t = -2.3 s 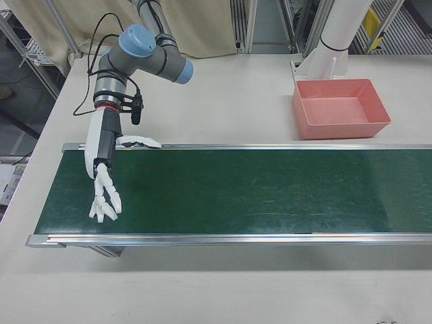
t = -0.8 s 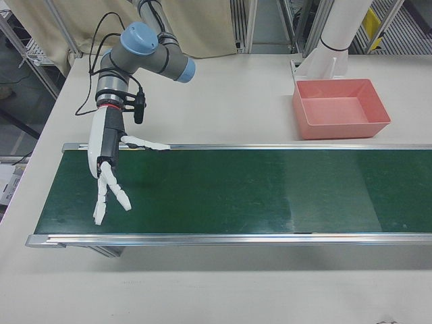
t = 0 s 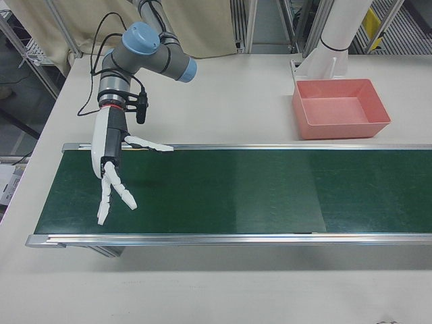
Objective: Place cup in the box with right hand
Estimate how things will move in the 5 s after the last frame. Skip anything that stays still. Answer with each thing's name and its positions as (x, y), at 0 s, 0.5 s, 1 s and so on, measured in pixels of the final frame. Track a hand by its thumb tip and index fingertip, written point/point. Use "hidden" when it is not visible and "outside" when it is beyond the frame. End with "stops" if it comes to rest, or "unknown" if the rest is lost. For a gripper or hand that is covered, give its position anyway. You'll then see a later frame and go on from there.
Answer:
blue plastic cup: hidden hidden hidden hidden hidden hidden (389, 177) (371, 177) (338, 177) (305, 177) (269, 177)
white five-fingered robot hand: (173, 149)/(135, 208) (177, 147)/(142, 208) (173, 149)/(136, 209) (166, 150)/(128, 211) (161, 152)/(122, 213) (170, 151)/(134, 215) (178, 150)/(146, 218) (182, 151)/(152, 218) (183, 152)/(154, 218) (187, 153)/(159, 217) (196, 153)/(173, 216)

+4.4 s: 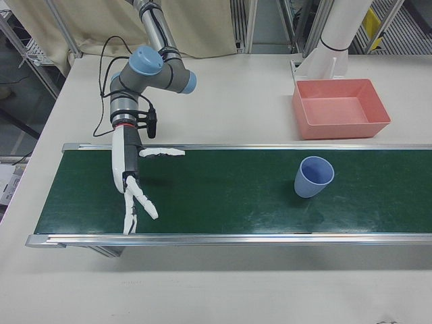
blue plastic cup: (314, 177) (278, 177) (243, 177) (224, 174) (211, 169) (199, 164) (261, 128) (329, 90) (356, 75) (359, 78) (351, 96)
white five-fingered robot hand: (184, 153)/(156, 217) (194, 153)/(169, 216) (203, 153)/(182, 215) (208, 152)/(193, 209) (211, 151)/(202, 202) (214, 149)/(211, 194) (271, 113)/(282, 155) (330, 75)/(356, 113) (356, 62)/(386, 95) (359, 63)/(387, 92) (350, 68)/(377, 95)

